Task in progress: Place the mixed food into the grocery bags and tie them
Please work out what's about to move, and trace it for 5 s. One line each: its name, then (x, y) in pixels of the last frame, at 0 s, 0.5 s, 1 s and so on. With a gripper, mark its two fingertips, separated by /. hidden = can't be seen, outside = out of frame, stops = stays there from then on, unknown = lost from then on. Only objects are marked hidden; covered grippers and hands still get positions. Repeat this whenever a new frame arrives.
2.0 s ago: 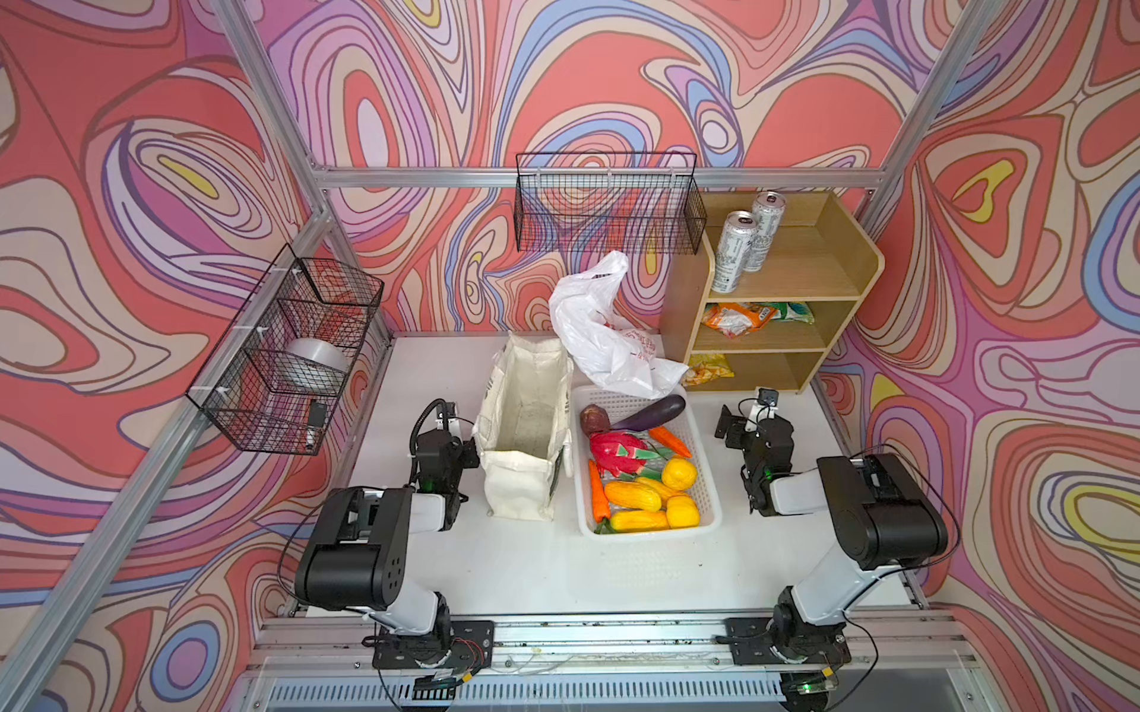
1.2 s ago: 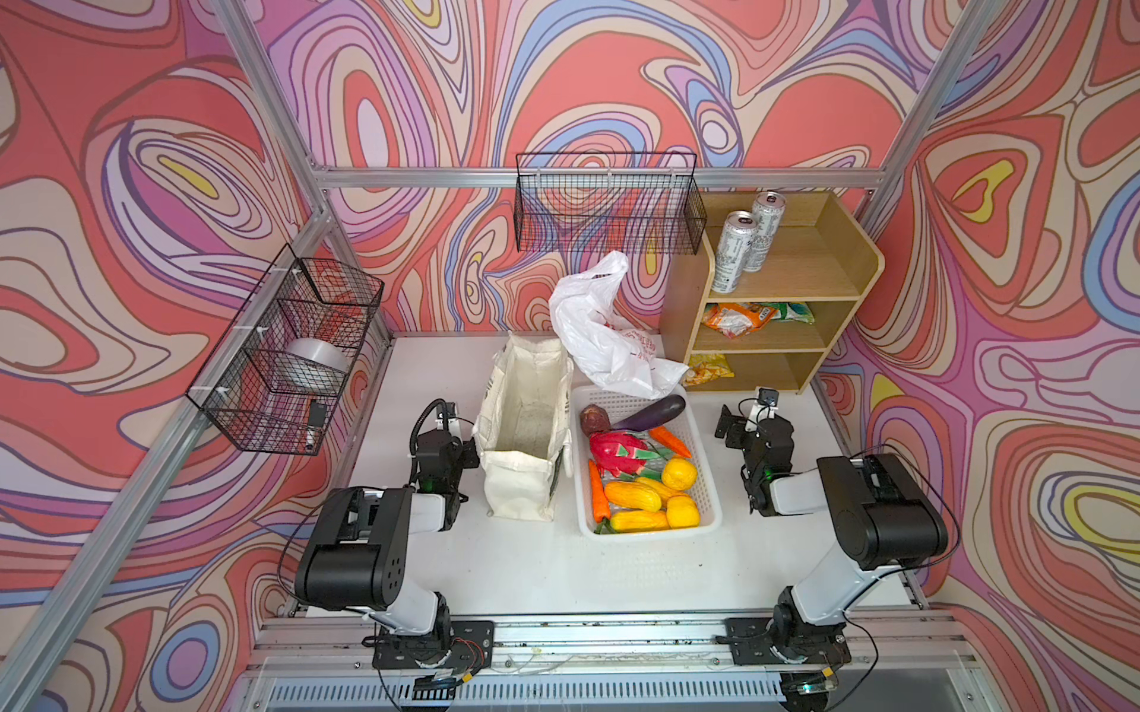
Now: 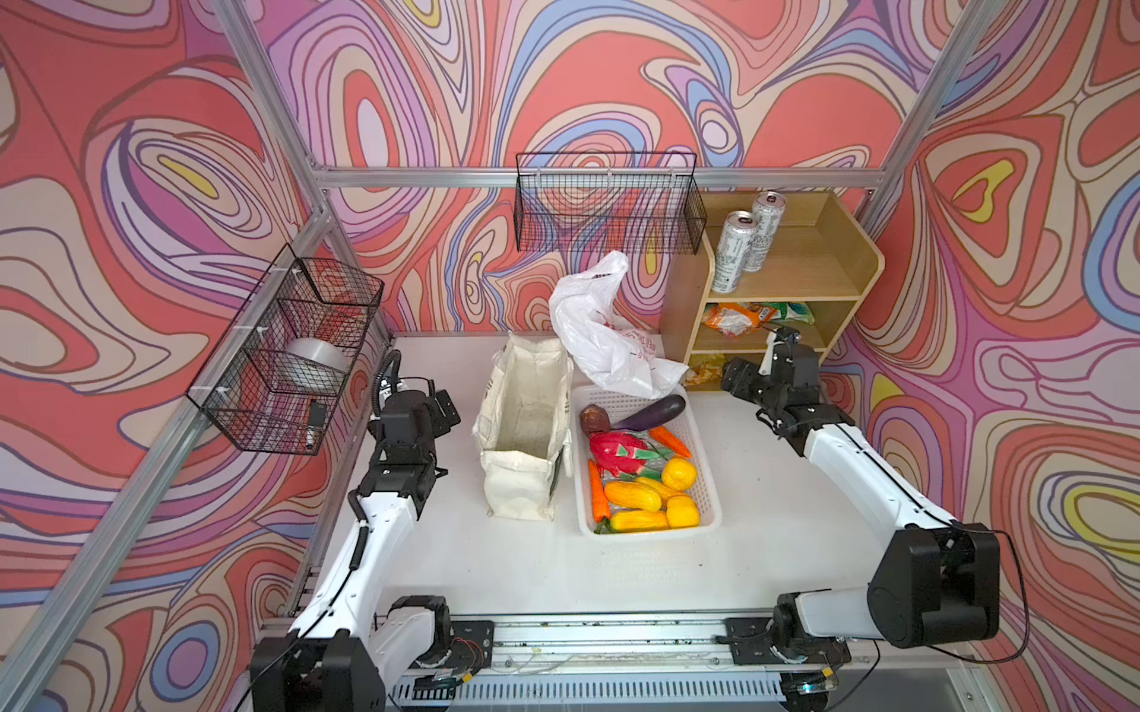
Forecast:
white basket of produce: (643, 463) (644, 463) (673, 465) (711, 461) (718, 459) (723, 459) (738, 459) stops
cream canvas tote bag: (525, 427) (525, 427) (525, 427) (525, 427) (525, 427) (525, 427) (525, 427) (529, 433) (534, 441) (539, 443) (551, 432)
white plastic bag with red print: (607, 336) (607, 336) (607, 336) (607, 336) (607, 336) (607, 336) (597, 329) (585, 330) (579, 335) (579, 339) (588, 335)
robot's left gripper: (391, 413)/(437, 393) (407, 371)/(455, 354) (434, 368)/(478, 353) (463, 368)/(507, 357) (467, 370)/(510, 360) (464, 375)/(508, 364) (465, 385)/(509, 379) (475, 392)/(509, 389) (503, 409)/(504, 409) stops
robot's right gripper: (724, 366)/(758, 378) (680, 424)/(713, 429) (725, 444)/(761, 456) (776, 421)/(808, 441) (672, 415)/(703, 423) (604, 462)/(635, 460) (641, 440)/(674, 442) (566, 398)/(596, 398) (577, 416)/(580, 416) (583, 414)/(611, 412) (570, 426)/(571, 426)

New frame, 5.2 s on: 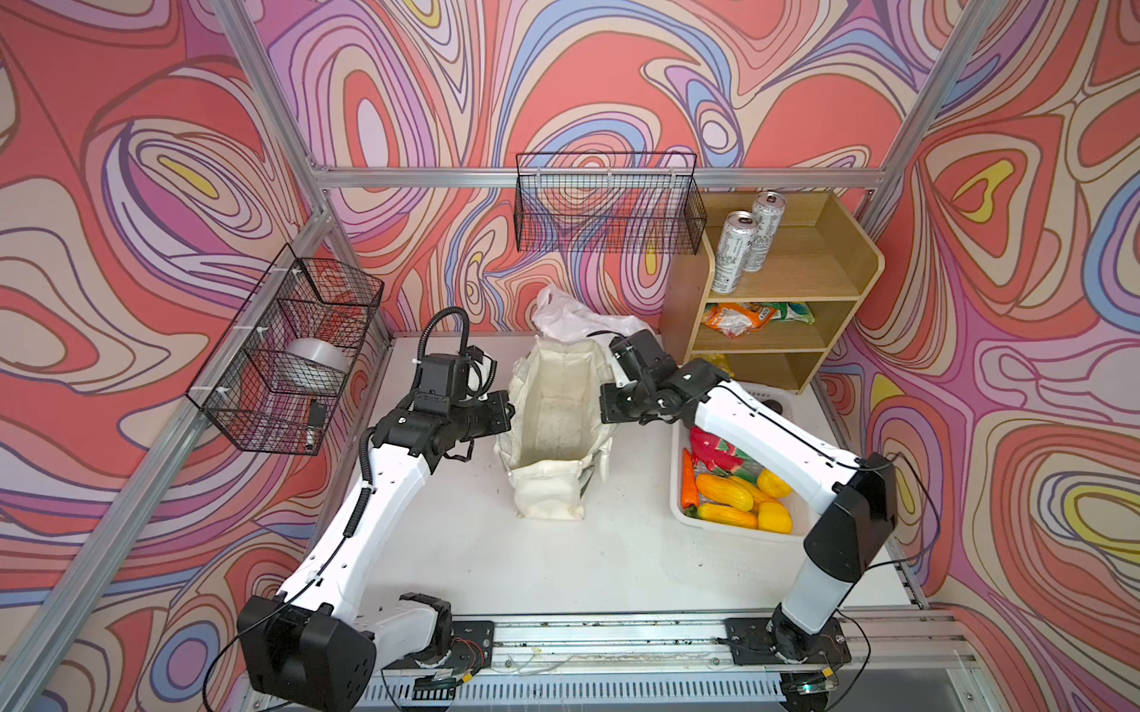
silver drink can: (732, 253) (732, 253) (732, 253) (732, 253) (732, 253) (732, 253) (732, 253) (737, 249) (716, 260) (633, 330) (570, 401)
robot's left gripper: (512, 410)/(512, 410) (532, 410)/(532, 410) stops
robot's right gripper: (604, 408)/(605, 408) (611, 405)/(622, 404) (663, 307)/(697, 311) (728, 231)/(775, 242) (720, 225)/(767, 234) (716, 225)/(753, 231) (723, 224)/(752, 229) (730, 223)/(759, 227) (736, 211)/(765, 216) (596, 316)/(620, 312) (546, 396)/(567, 384)

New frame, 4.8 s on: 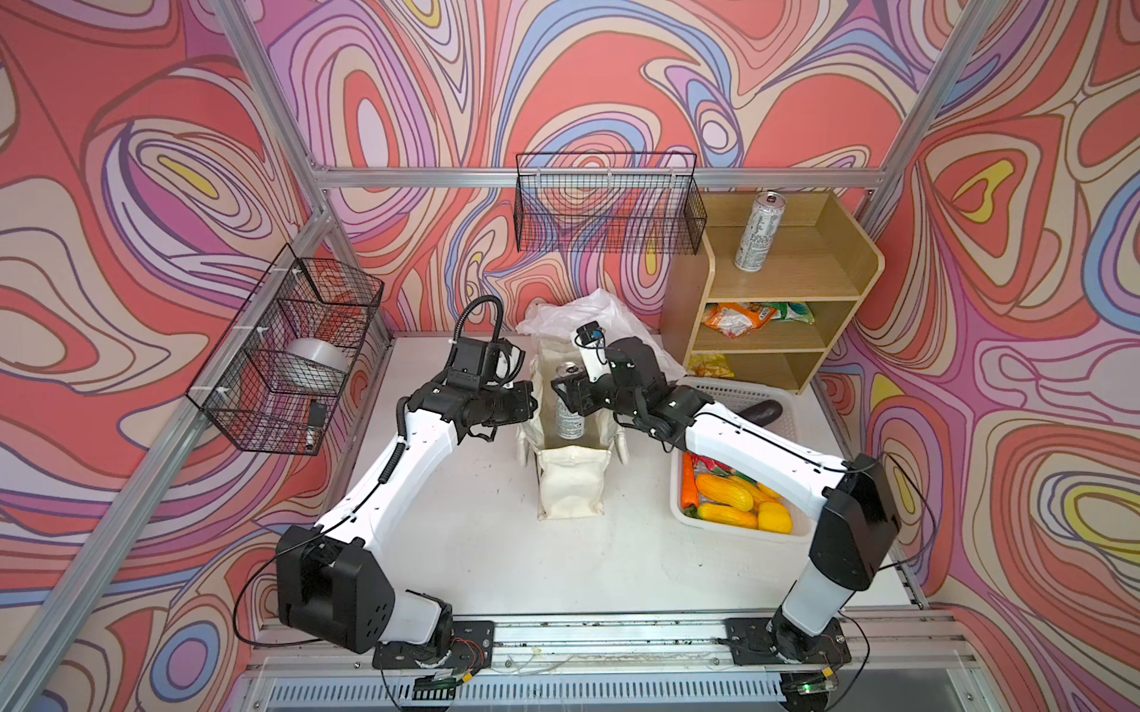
orange snack packet: (734, 319) (734, 319) (734, 319) (734, 319) (734, 319) (734, 319) (734, 319) (747, 331) (723, 355) (616, 385) (564, 428)
robot's right gripper: (553, 382)/(575, 372) (544, 404)/(565, 393) (537, 401)/(567, 385) (701, 313)/(729, 322) (752, 345)/(768, 362) (747, 326)/(760, 342) (744, 325)/(748, 330) (753, 337)/(753, 338) (739, 323)/(739, 323) (592, 358)/(592, 358) (579, 385)/(606, 388)

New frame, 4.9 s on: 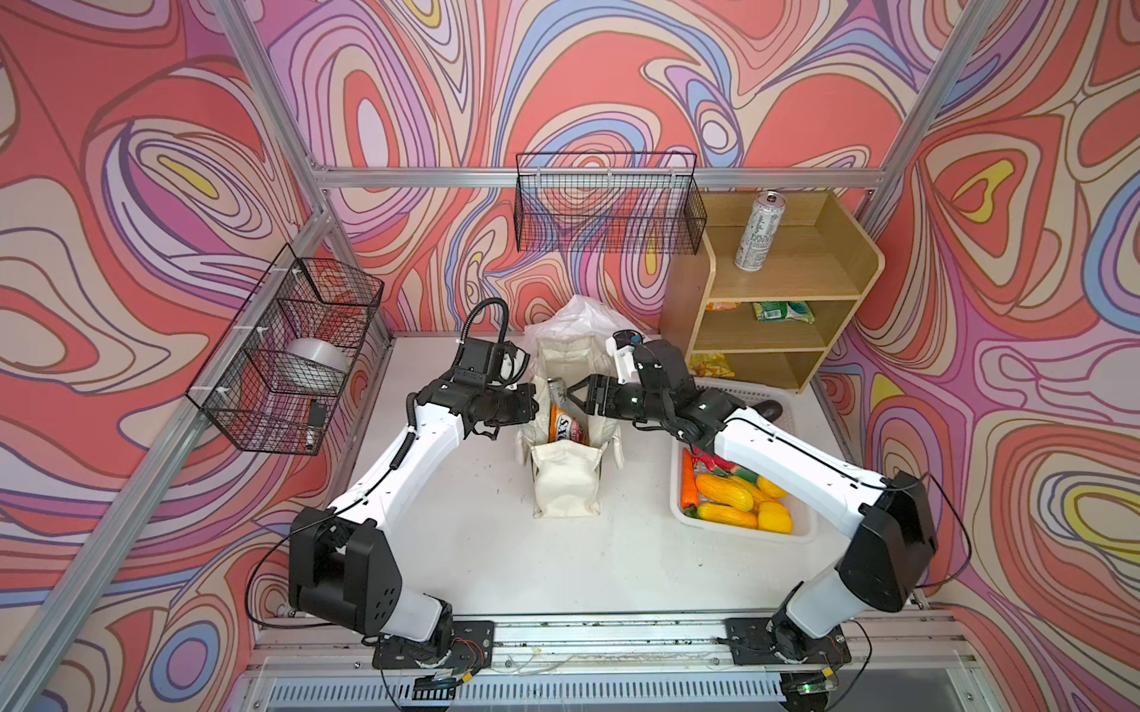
cream canvas tote bag: (572, 425) (570, 425) (534, 417) (470, 429) (452, 428) (445, 432) (443, 431) (441, 430) (440, 429) (446, 429) (451, 430)
white plastic bag with red print: (593, 340) (590, 342) (591, 351) (570, 354) (565, 352) (574, 354) (575, 361) (577, 367) (575, 368) (584, 374) (591, 384)
silver drink can: (559, 411) (559, 411) (533, 406) (465, 412) (456, 409) hidden hidden hidden hidden hidden hidden
orange snack packet: (565, 425) (563, 436) (522, 429) (460, 439) (446, 438) (443, 446) (441, 444) (439, 442) hidden hidden (444, 447)
robot's left gripper: (537, 408)/(537, 408) (536, 408)/(537, 408) (484, 385)/(485, 385) (428, 392)/(429, 391) (412, 385)/(412, 385) (392, 377)/(434, 356) (458, 366)/(497, 353) (545, 441)/(583, 434) (504, 429)/(543, 418) (522, 410)/(557, 397) (527, 339)/(566, 331)
robot's right gripper: (568, 392)/(593, 396) (589, 392)/(611, 392) (561, 387)/(562, 387) (480, 411)/(480, 411) (454, 407)/(472, 406) (458, 395)/(489, 391) (568, 360)/(599, 363) (608, 371)/(639, 378) (611, 360)/(638, 369) (624, 369)/(624, 369) (635, 361)/(635, 361)

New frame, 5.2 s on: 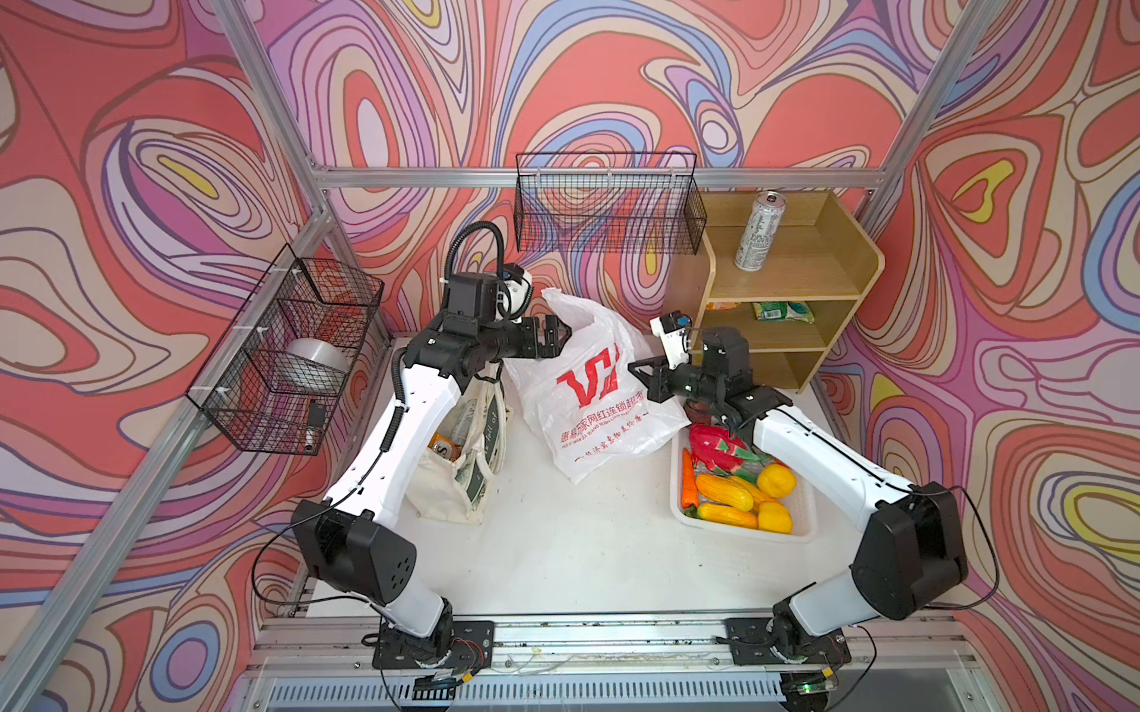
white plastic bag with red print: (591, 388) (594, 394) (595, 397) (591, 383) (585, 359) (592, 361) (581, 358) (567, 372) stops
robot's left gripper: (530, 332)/(570, 332) (539, 344)/(577, 353) (576, 350)/(591, 354) (581, 335)/(581, 335) (582, 323)/(582, 323) (583, 301)/(583, 301) (582, 302)/(582, 302) (563, 318)/(563, 318) (562, 313)/(562, 313) (564, 314)/(564, 314) (563, 310)/(573, 304)
robot's right gripper: (630, 366)/(630, 366) (628, 369)/(628, 369) (630, 371)/(630, 371) (625, 359)/(644, 352) (597, 367)/(626, 363) (656, 354)/(693, 355) (643, 359)/(674, 361) (611, 364)/(638, 367) (571, 379)/(604, 376) (541, 373)/(580, 371) (567, 358)/(567, 358)

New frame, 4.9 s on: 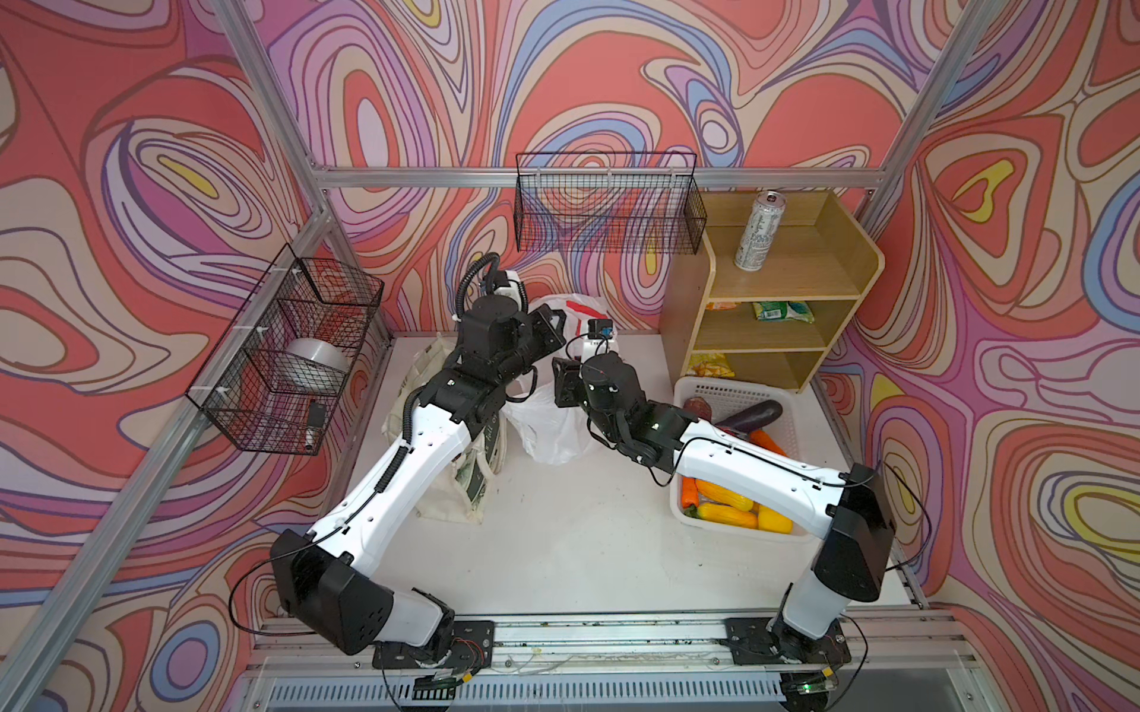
white plastic bag with red print: (558, 379) (588, 368) (604, 374) (593, 380) (592, 382) (587, 377) (574, 389) (577, 421) (579, 436) (591, 424) (591, 427)
robot's left gripper: (564, 313)/(564, 313) (539, 292)/(568, 282) (513, 403)/(539, 395) (532, 394)/(558, 388) (545, 396)/(568, 390) (564, 388)/(564, 388) (553, 346)/(553, 346) (566, 386)/(566, 386) (574, 390)/(574, 390) (582, 382)/(582, 382) (583, 382)/(583, 382)
robot's right gripper: (554, 360)/(572, 360) (615, 345)/(615, 345) (624, 346)/(624, 346) (613, 351)/(613, 351) (610, 352)/(610, 351) (609, 355)/(610, 355) (623, 387)/(627, 388) (649, 384)/(673, 388) (741, 401)/(775, 422) (746, 418)/(774, 443) (746, 405)/(768, 428)

